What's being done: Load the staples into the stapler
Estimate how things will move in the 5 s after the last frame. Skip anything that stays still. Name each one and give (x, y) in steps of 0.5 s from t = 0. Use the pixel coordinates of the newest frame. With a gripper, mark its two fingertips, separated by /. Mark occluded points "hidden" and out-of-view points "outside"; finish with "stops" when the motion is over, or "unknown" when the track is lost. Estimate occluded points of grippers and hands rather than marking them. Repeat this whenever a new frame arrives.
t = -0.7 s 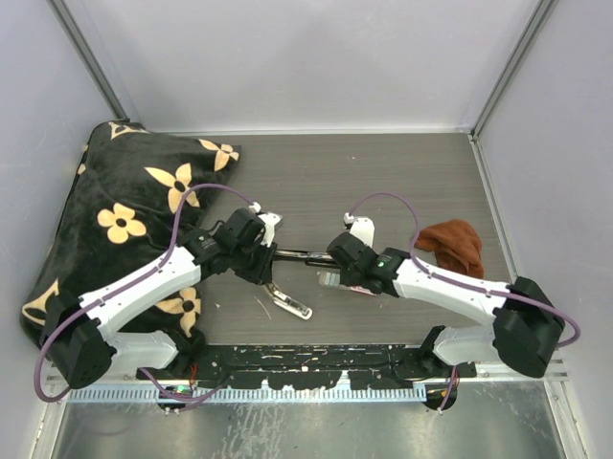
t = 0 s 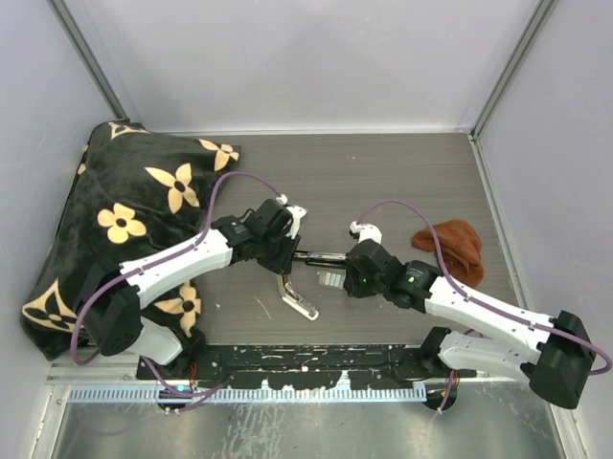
white stapler: (295, 299) (297, 300) (299, 300) (301, 300) (303, 301) (305, 301) (307, 302) (309, 302) (310, 302) stops
robot's left gripper: (282, 267)/(289, 271) (285, 265)/(292, 270) (287, 265)/(293, 269) (288, 265)/(294, 269) (288, 265)/(294, 270) (288, 266)/(294, 271) (292, 267)/(298, 272) (305, 266)/(310, 272) stops
robot's right gripper: (345, 286)/(351, 285) (326, 296)/(331, 294) (314, 307)/(318, 305) (310, 308)/(314, 305) (308, 308)/(312, 305) (307, 309)/(311, 306) (309, 303)/(313, 301) (318, 306)/(322, 303) (323, 308)/(327, 305) (325, 315)/(329, 313) (325, 319)/(329, 317)

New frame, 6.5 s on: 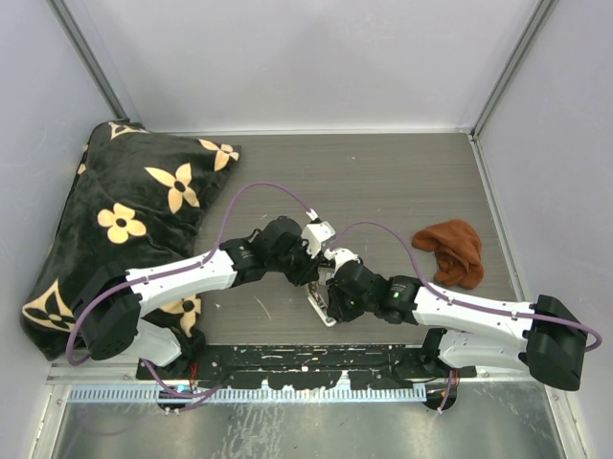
robot's left gripper: (313, 270)/(318, 276) (313, 270)/(317, 276) (308, 263)/(313, 269) (299, 263)/(304, 268) (303, 265)/(308, 271) (301, 267)/(306, 274) stops
robot's right gripper: (329, 314)/(333, 311) (330, 312)/(335, 310) (328, 314)/(333, 312) (323, 311)/(327, 309) (320, 306)/(324, 304) (319, 306)/(323, 304) (314, 319)/(318, 317) stops

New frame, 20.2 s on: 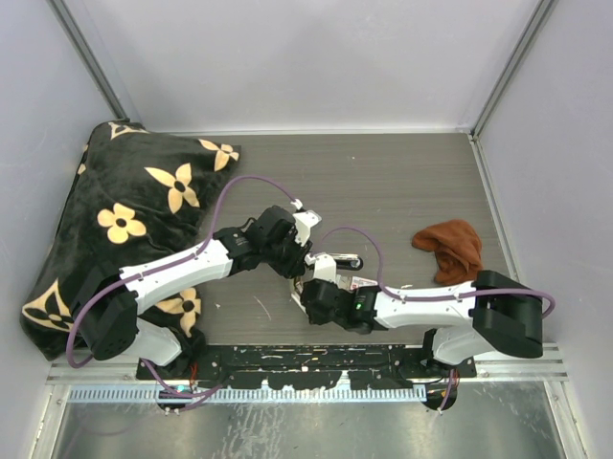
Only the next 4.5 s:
robot's right gripper: (308, 309)/(314, 306) (306, 303)/(313, 301) (308, 297)/(317, 294) (309, 302)/(318, 299) (307, 302)/(315, 300) (305, 298)/(315, 295) (307, 302)/(316, 300) (304, 305)/(323, 301) (303, 298)/(324, 293) (315, 291)/(327, 288)

